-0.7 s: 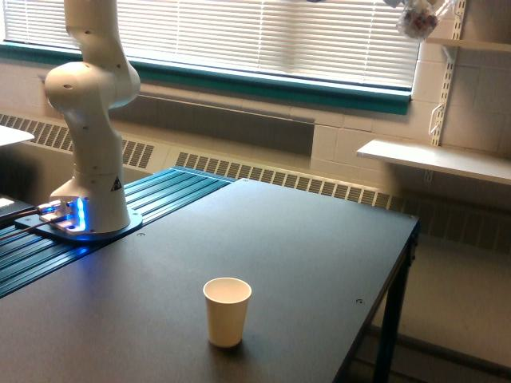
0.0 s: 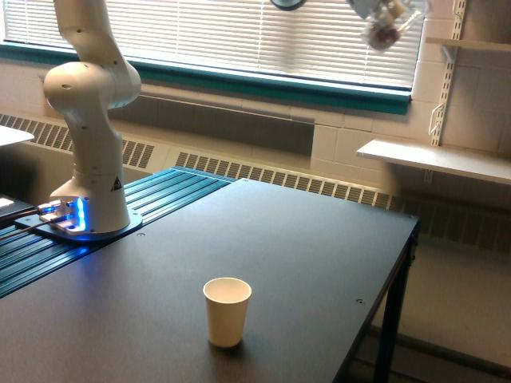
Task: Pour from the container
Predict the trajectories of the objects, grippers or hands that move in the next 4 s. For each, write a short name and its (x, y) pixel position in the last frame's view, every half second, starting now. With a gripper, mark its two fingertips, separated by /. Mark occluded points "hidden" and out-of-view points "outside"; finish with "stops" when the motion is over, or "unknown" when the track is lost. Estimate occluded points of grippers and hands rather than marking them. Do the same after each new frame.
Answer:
clear plastic cup: (394, 22) (322, 63) (249, 105) (202, 150) (193, 198) (200, 221) (209, 237) stops
wrapped candies: (384, 35) (308, 76) (231, 117) (184, 159) (177, 199) (186, 219) (197, 235) (207, 240) (210, 259)
gripper: (393, 18)/(392, 19) (327, 42)/(328, 42) (243, 111)/(246, 111) (194, 152)/(198, 152) (184, 201)/(189, 201) (193, 220)/(197, 220) (200, 231)/(204, 230) (206, 225)/(210, 224) (197, 230)/(201, 229)

